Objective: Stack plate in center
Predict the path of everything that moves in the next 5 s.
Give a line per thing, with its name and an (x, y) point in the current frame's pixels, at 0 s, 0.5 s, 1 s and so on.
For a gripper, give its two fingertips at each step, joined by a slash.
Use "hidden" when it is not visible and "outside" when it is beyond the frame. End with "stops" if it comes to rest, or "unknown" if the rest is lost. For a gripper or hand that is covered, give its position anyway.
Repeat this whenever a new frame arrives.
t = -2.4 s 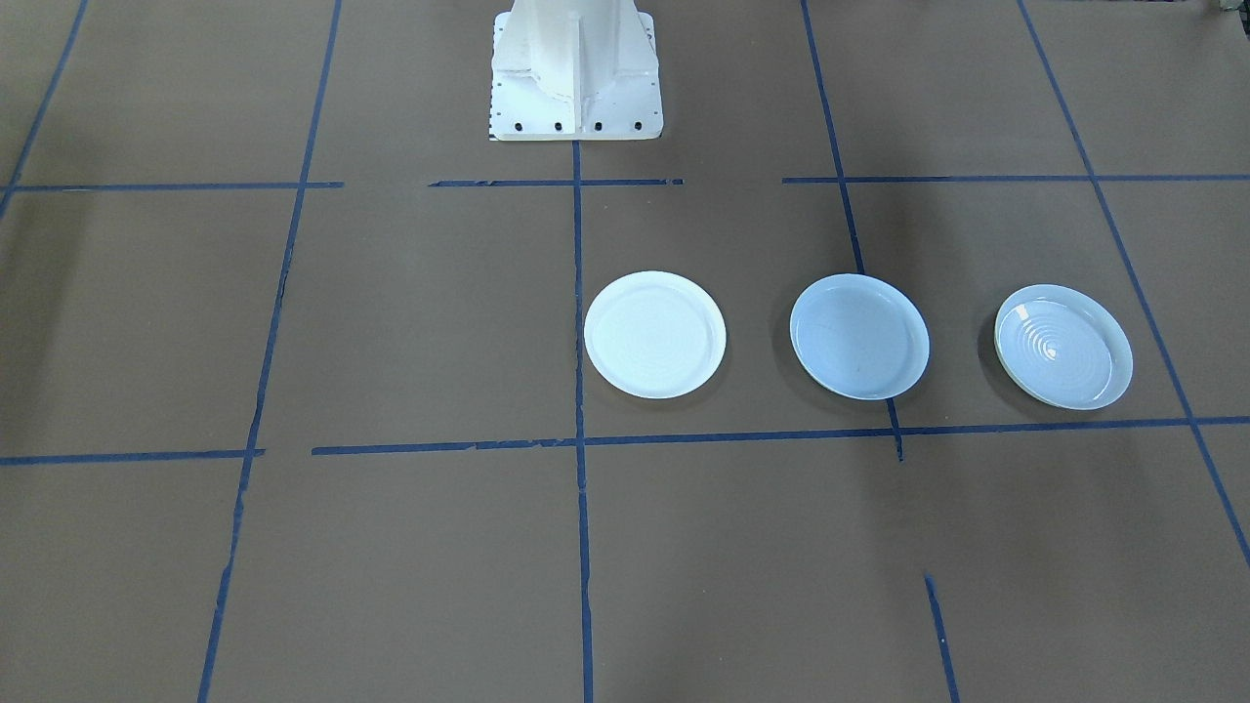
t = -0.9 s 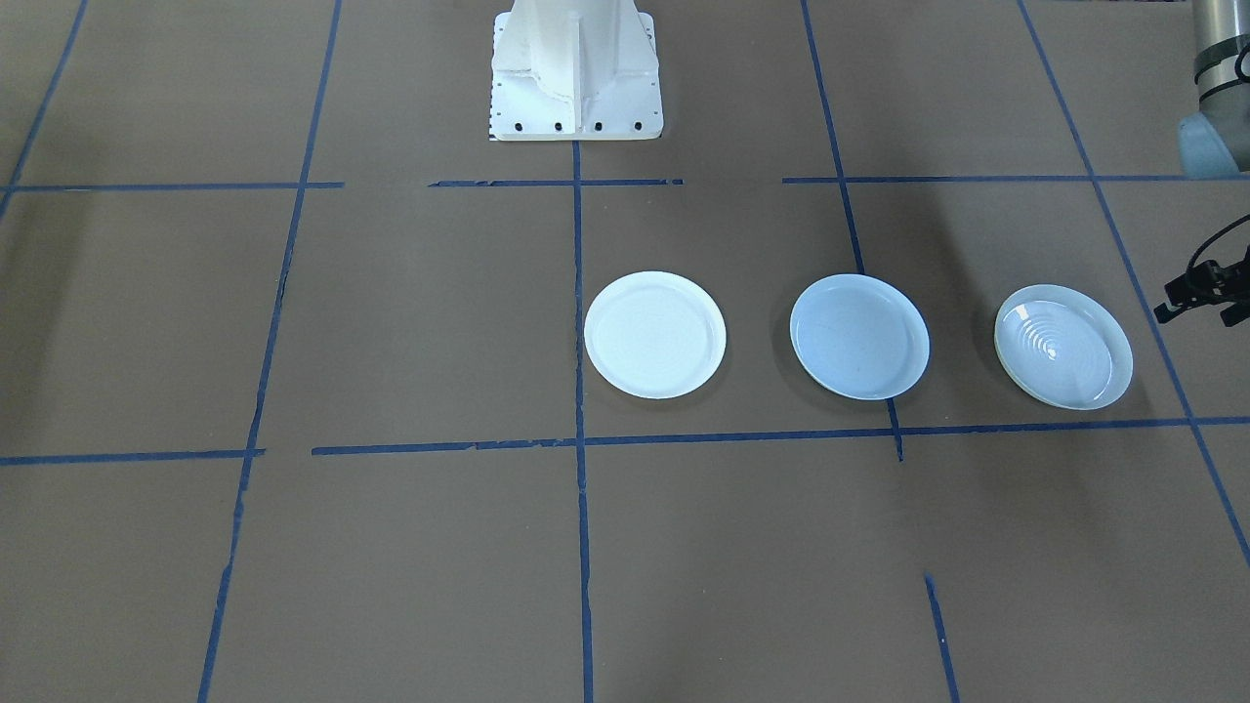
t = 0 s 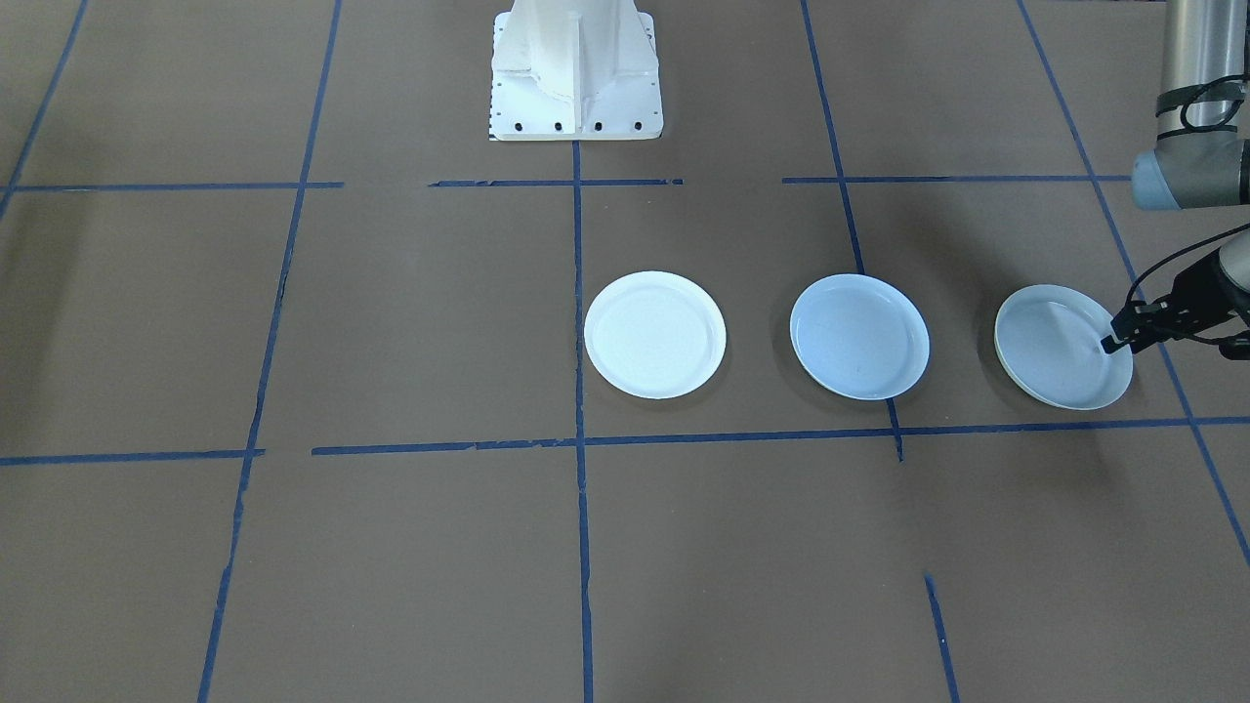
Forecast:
light blue plate: (1062, 348) (1065, 342) (1068, 337) (1014, 338) (948, 340) (889, 341) (876, 339) (863, 337) stops
black robot gripper: (1103, 342)/(1109, 351) (1112, 335)/(1118, 343) (1120, 327)/(1126, 335) (1065, 324)/(1071, 332) (998, 321)/(1004, 330) (930, 315)/(936, 325) (857, 291)/(862, 302) (785, 267)/(789, 279) (728, 286)/(733, 297) (696, 310)/(702, 321) (700, 307)/(704, 317)

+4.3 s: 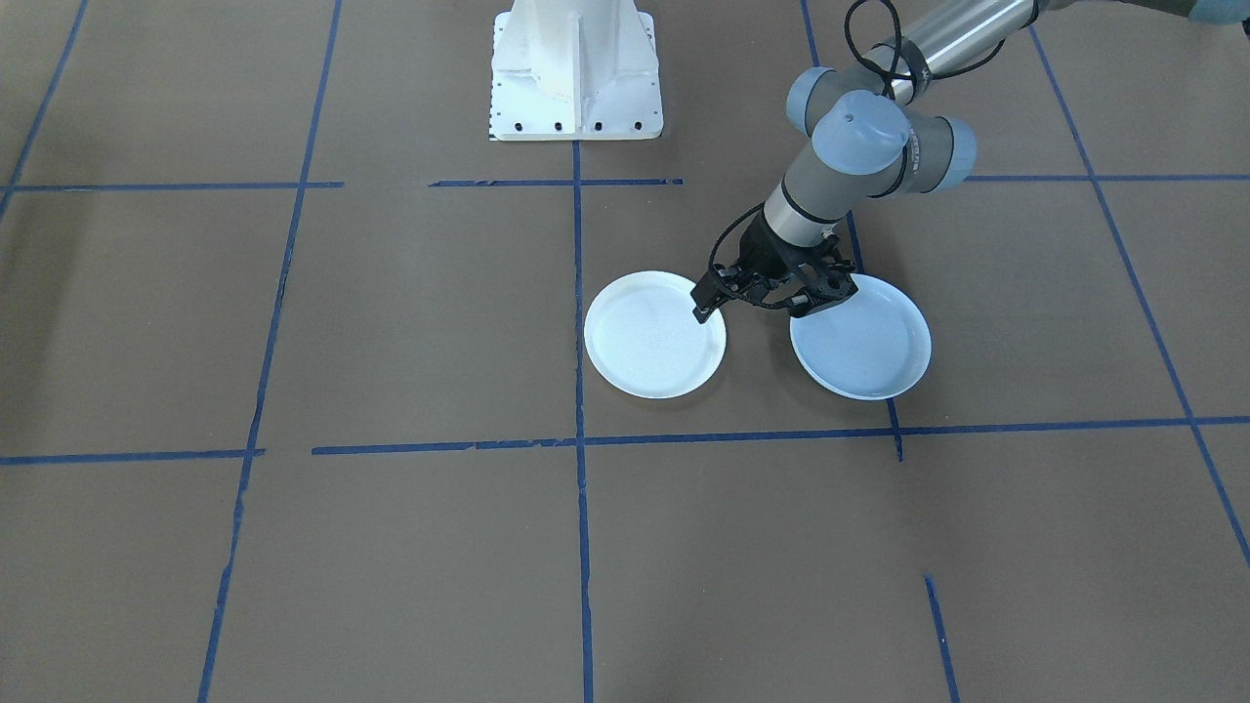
white plate: (654, 334) (653, 333) (653, 332) (669, 329) (721, 324) (799, 319) (873, 315) (864, 327) stops
black robot gripper: (695, 311)/(701, 322) (699, 308)/(704, 318) (702, 306)/(706, 314) (723, 306)/(727, 313) (780, 306)/(783, 314) (857, 305)/(861, 314) (932, 305)/(936, 314) (940, 302)/(944, 313) (945, 301)/(949, 312) outside outside

